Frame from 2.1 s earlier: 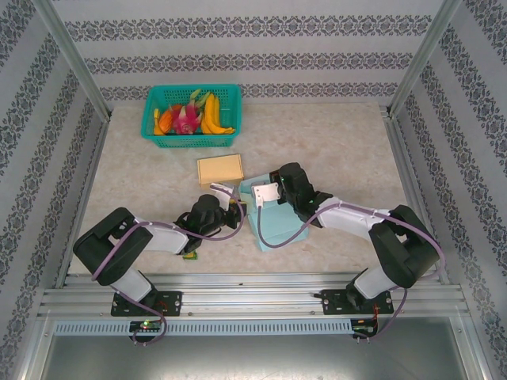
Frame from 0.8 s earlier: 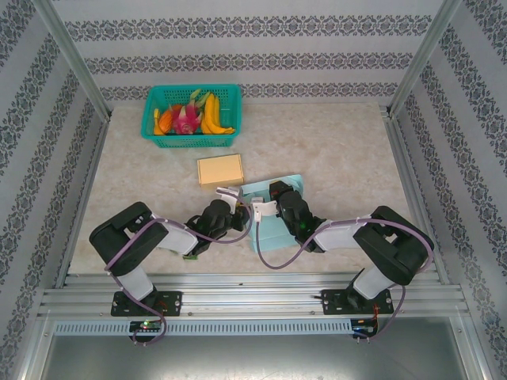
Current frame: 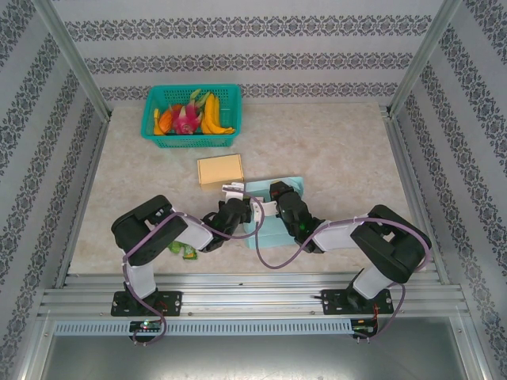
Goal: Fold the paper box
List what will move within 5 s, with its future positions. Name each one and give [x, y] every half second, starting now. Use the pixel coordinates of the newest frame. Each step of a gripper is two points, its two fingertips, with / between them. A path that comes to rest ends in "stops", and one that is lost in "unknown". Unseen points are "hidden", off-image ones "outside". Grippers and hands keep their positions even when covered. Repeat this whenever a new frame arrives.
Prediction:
light blue paper box: [272, 211] [264, 211] [263, 211] [259, 211] [256, 212] [254, 213] [252, 213] [250, 212] [255, 213] stops
robot's left gripper: [240, 196]/[247, 197] [228, 194]/[235, 192] [227, 194]/[233, 192] [224, 194]/[235, 192] [219, 193]/[231, 192] [217, 191]/[231, 190] [219, 188]/[227, 188] [216, 188]/[224, 186] [211, 192]/[229, 193] [207, 185]/[226, 188] [226, 186]/[240, 189]
robot's right gripper: [274, 184]/[274, 184] [269, 185]/[269, 185] [268, 184]/[268, 184] [267, 185]/[267, 185] [264, 184]/[264, 184] [264, 184]/[264, 184] [262, 184]/[262, 184] [259, 183]/[259, 183] [269, 184]/[269, 184] stops

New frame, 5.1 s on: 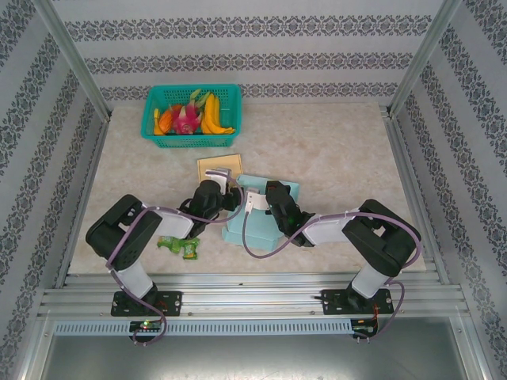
light blue paper box: [258, 211] [253, 211] [252, 211] [252, 211] [250, 212] [246, 214] [242, 214] [242, 213] [241, 214] stops
robot's left gripper: [227, 185]/[240, 187] [231, 182]/[236, 182] [229, 181]/[236, 181] [224, 185]/[236, 186] [228, 187]/[232, 187] [223, 190]/[225, 190] [220, 192]/[221, 192] [219, 192]/[221, 192] [218, 192]/[219, 192] [217, 193]/[219, 193] [212, 195]/[214, 195]
robot's right gripper: [270, 183]/[270, 183] [266, 183]/[266, 183] [265, 182]/[265, 182] [267, 182]/[267, 182] [265, 182]/[265, 182] [265, 192]/[271, 179] [272, 189]/[285, 179] [253, 180]/[267, 176] [250, 178]/[264, 176] [250, 181]/[265, 179] [243, 187]/[258, 184]

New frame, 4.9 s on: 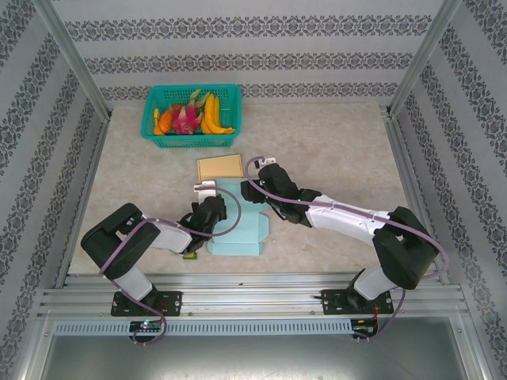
robot's right gripper: [245, 185]/[260, 182] [240, 193]/[255, 189] [256, 187]/[273, 185] [249, 176]/[265, 175] [233, 182]/[248, 180] [246, 188]/[262, 186] [263, 195]/[280, 193] [250, 202]/[265, 199] [237, 206]/[252, 202] [243, 205]/[258, 200] [279, 207]/[294, 202]

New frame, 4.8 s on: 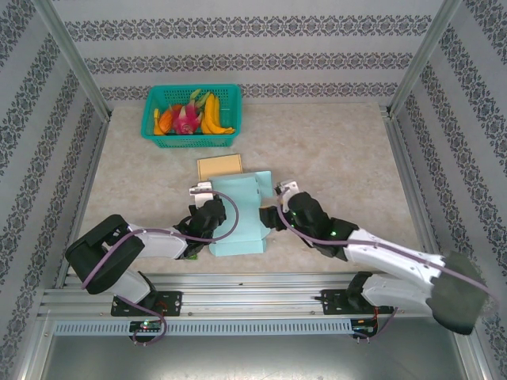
robot's left gripper: [211, 194]/[213, 194] [218, 197]/[219, 197] [217, 197]/[219, 197] [217, 198]/[218, 198] [217, 198]/[219, 198] [213, 198]/[215, 198] [213, 199]/[215, 199] [213, 199]/[215, 199] [212, 201]/[213, 201] [209, 203]/[211, 203] [205, 205]/[207, 205]
robot's right gripper: [262, 208]/[278, 202] [284, 206]/[299, 201] [270, 212]/[279, 206] [263, 215]/[271, 209] [258, 212]/[265, 207] [256, 205]/[262, 202] [258, 203]/[262, 201] [255, 200]/[261, 197] [254, 199]/[260, 197] [256, 194]/[262, 193] [251, 199]/[259, 196]

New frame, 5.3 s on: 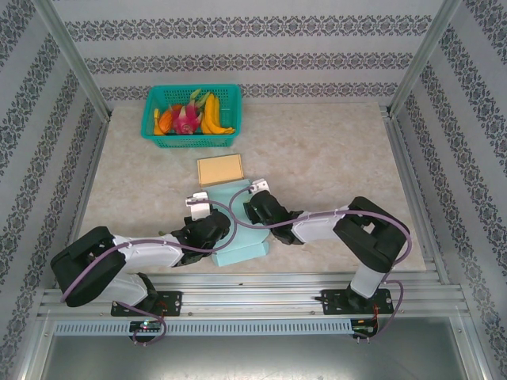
light blue paper box: [234, 222] [234, 222] [234, 222] [234, 222] [238, 222] [237, 222] [242, 223] [250, 224] [258, 225] [251, 218] [246, 213]
robot's left gripper: [204, 205]/[205, 205] [205, 205]/[207, 205] [204, 205]/[205, 204] [204, 205]/[206, 205] [209, 205]/[211, 204] [208, 205]/[209, 205] [212, 206]/[213, 206] [233, 199]/[235, 200] [255, 188]/[256, 189] [266, 188]/[266, 190] [271, 201]/[270, 203]
robot's right gripper: [249, 202]/[258, 199] [254, 201]/[260, 199] [249, 203]/[259, 200] [243, 188]/[252, 185] [255, 187]/[261, 185] [249, 194]/[261, 190] [291, 193]/[308, 188] [311, 206]/[330, 201] [320, 205]/[339, 201] [328, 207]/[347, 204] [329, 207]/[348, 204]

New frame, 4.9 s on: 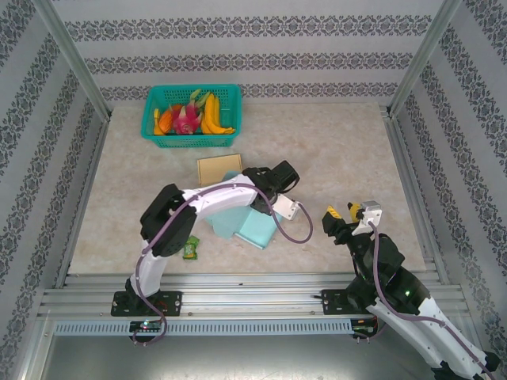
light blue paper box: [245, 213] [250, 211] [254, 210] [255, 209] [256, 209] [257, 209] [257, 210] [252, 198] [249, 201] [250, 212] [251, 219]
robot's left gripper: [270, 199]/[269, 201] [274, 201]/[271, 206] [280, 195]/[274, 204] [283, 169]/[283, 180] [238, 152]/[248, 158] [237, 177]/[245, 181] [238, 191]/[243, 193] [240, 188]/[240, 188] [239, 189]/[239, 189] [237, 191]/[237, 191] [236, 197]/[236, 197]
robot's right gripper: [329, 207]/[348, 204] [329, 207]/[348, 204] [330, 207]/[349, 205] [330, 207]/[349, 205] [325, 207]/[347, 204] [305, 212]/[325, 206] [302, 212]/[322, 206] [292, 216]/[310, 207] [287, 202]/[300, 190] [277, 194]/[281, 185] [275, 208]/[276, 198]

